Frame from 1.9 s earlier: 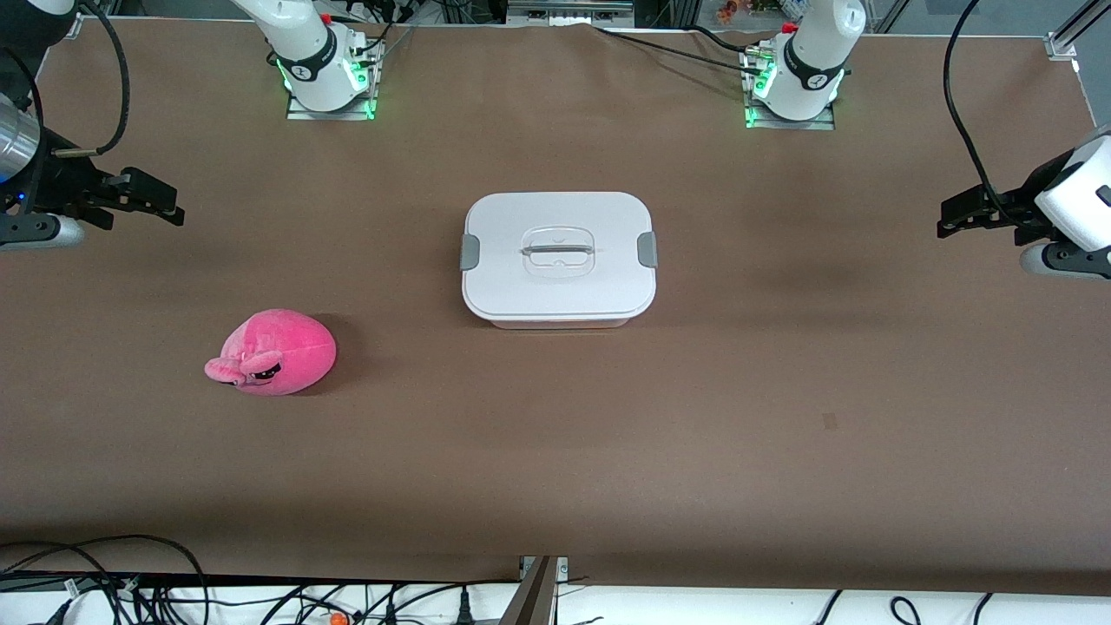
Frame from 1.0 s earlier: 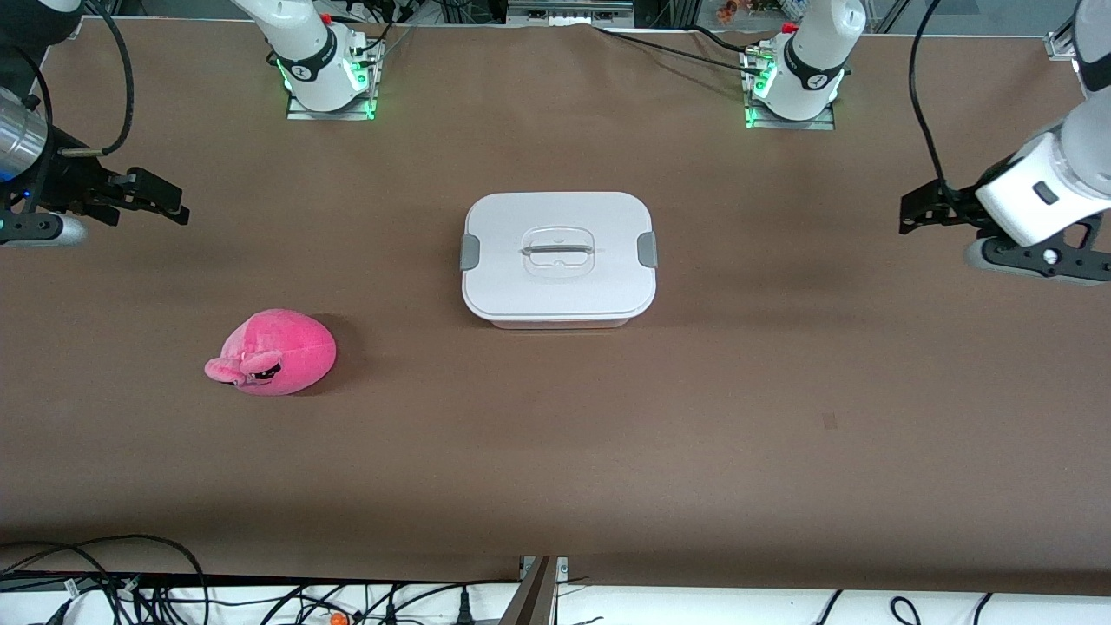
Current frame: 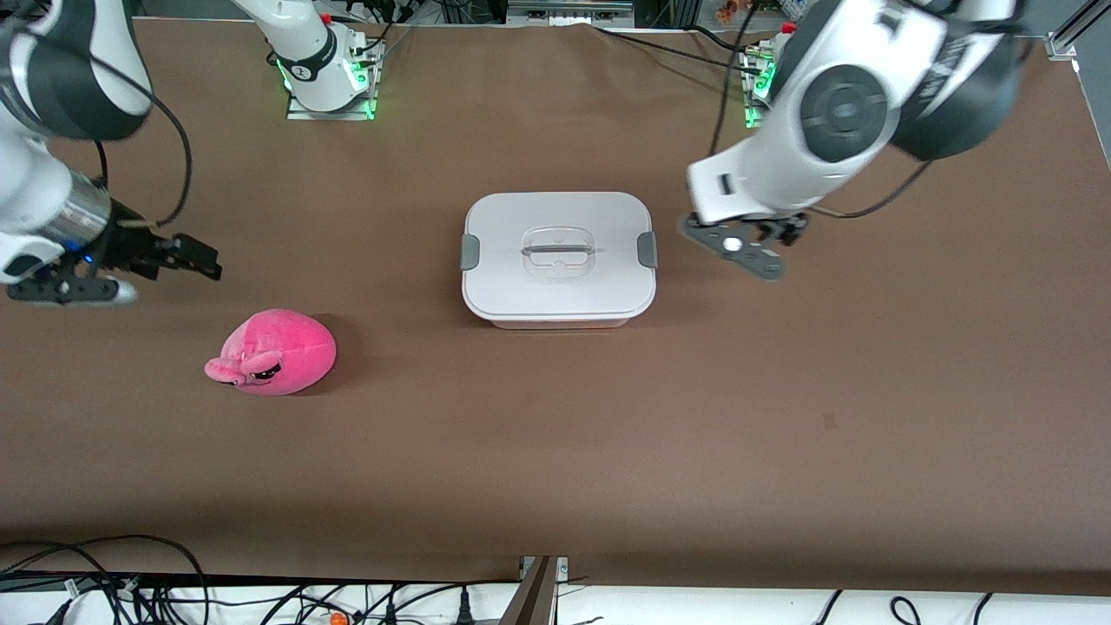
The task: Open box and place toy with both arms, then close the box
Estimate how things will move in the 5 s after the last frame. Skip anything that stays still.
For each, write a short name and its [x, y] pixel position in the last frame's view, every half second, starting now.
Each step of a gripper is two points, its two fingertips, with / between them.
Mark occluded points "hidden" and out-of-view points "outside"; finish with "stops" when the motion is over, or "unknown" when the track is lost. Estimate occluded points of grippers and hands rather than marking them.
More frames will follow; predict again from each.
white box lid with handle: [559, 255] [559, 255] [559, 255] [559, 255] [559, 255] [559, 252] [593, 243] [715, 255] [868, 265] [940, 263] [946, 262]
pink plush toy: [274, 352] [274, 352] [274, 352] [269, 349] [260, 334] [266, 321] [273, 316] [273, 313] [279, 311] [310, 308] [390, 290]
robot's left gripper: [708, 201]/[763, 232] [589, 204]/[626, 243] [563, 233]/[577, 280] [551, 220]/[557, 266] [556, 228]/[559, 255] [559, 239]/[560, 242] [583, 230]/[583, 234] [699, 230]/[701, 234] [904, 262]/[906, 267] [969, 254]/[971, 259] [962, 255]/[964, 259]
robot's right gripper: [159, 275]/[216, 276] [214, 342]/[263, 344] [232, 351]/[270, 351] [240, 341]/[245, 341] [224, 331]/[228, 330] [232, 315]/[236, 313] [239, 308]/[244, 305] [239, 307]/[242, 304] [240, 306]/[244, 303] [268, 304]/[272, 301] [370, 277]/[373, 273]

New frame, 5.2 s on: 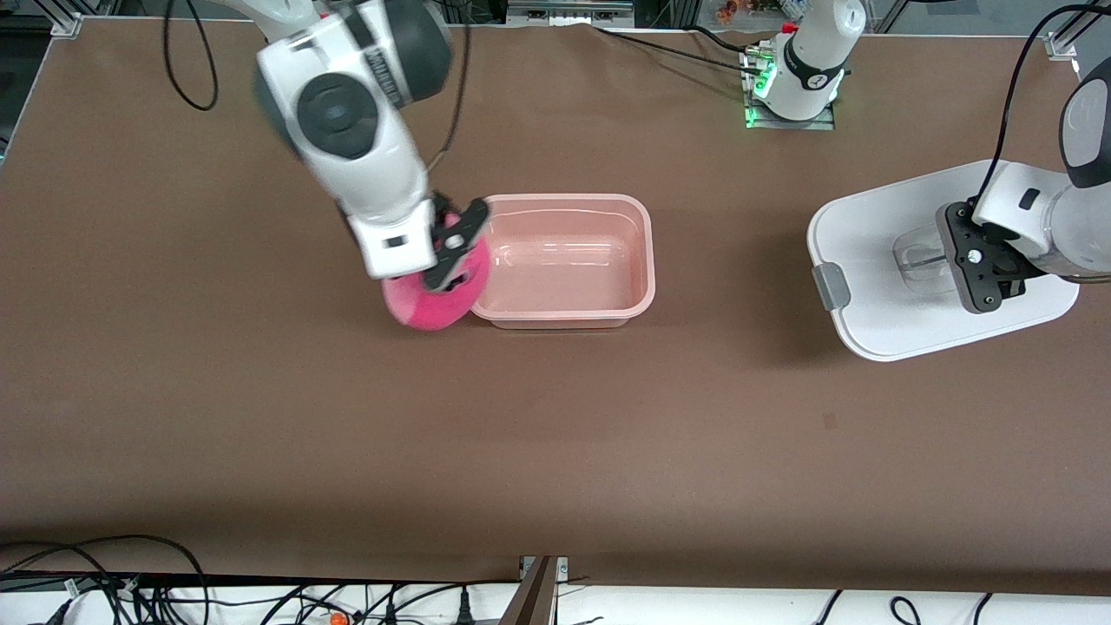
white box lid with handle: [943, 260] [945, 260] [946, 260] [946, 260] [946, 260] [946, 260] [943, 260] [913, 257] [810, 247] [654, 241] [582, 244]
pink plush toy: [436, 276] [476, 252] [492, 245] [505, 257] [524, 259] [532, 267] [558, 273] [575, 273] [575, 273] [575, 273] hidden
robot's left gripper: [961, 253]/[962, 258] [962, 253]/[964, 258] [964, 253]/[965, 258] [964, 253]/[965, 258] [965, 253]/[966, 258] [965, 253]/[967, 258] [965, 253]/[966, 258] [935, 250]/[937, 255] [829, 241]/[830, 246] [658, 236]/[658, 240] [567, 225]/[567, 229]
robot's right gripper: [430, 257]/[433, 254] [480, 223]/[482, 219] [496, 225]/[498, 221] [514, 243]/[515, 239] [534, 240]/[535, 236] [539, 258]/[543, 250] [558, 274]/[580, 241] [514, 307]/[555, 271] [302, 299]/[368, 275] [146, 218]/[211, 210] [141, 205]/[204, 198]

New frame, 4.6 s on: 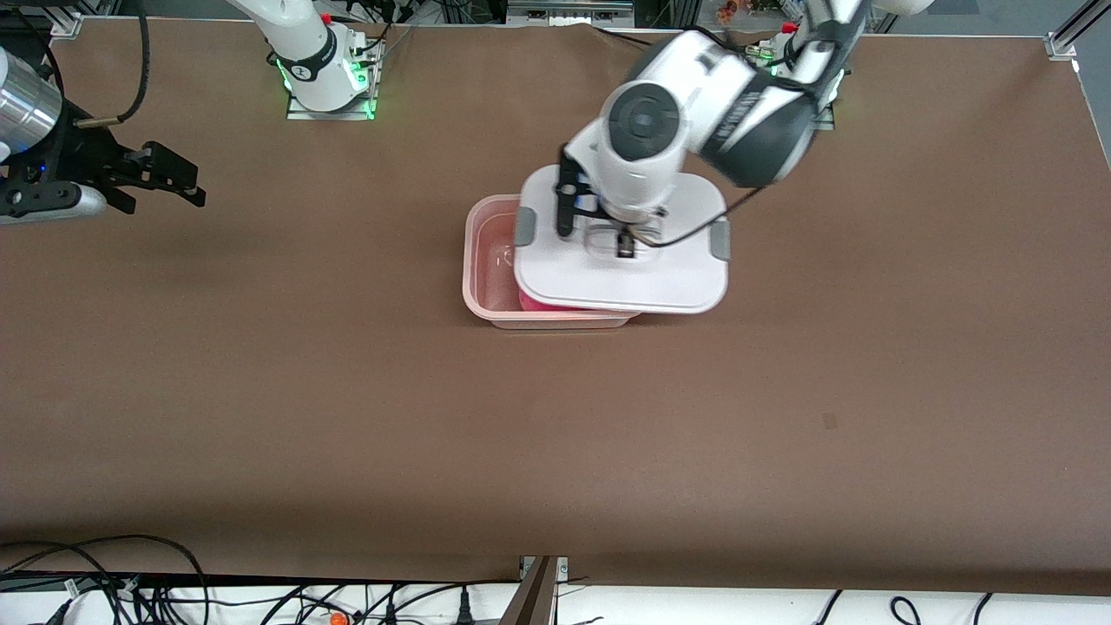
white box lid with handle: [621, 240] [571, 245] [560, 251] stops
robot's left gripper: [630, 230]/[629, 234] [564, 229]/[564, 233] [563, 242]/[563, 245] [560, 249]/[560, 252] [559, 247]/[559, 251] [560, 245]/[560, 249] [571, 246]/[572, 270] [646, 283]/[664, 335] [779, 346]/[820, 397] [927, 341]/[995, 387] [950, 271]/[1028, 289]
robot's right gripper: [136, 208]/[200, 202] [141, 205]/[204, 198] [138, 207]/[202, 201] [137, 208]/[202, 202] [133, 209]/[199, 203] [132, 209]/[198, 203] [125, 210]/[192, 204] [109, 211]/[179, 206] stops

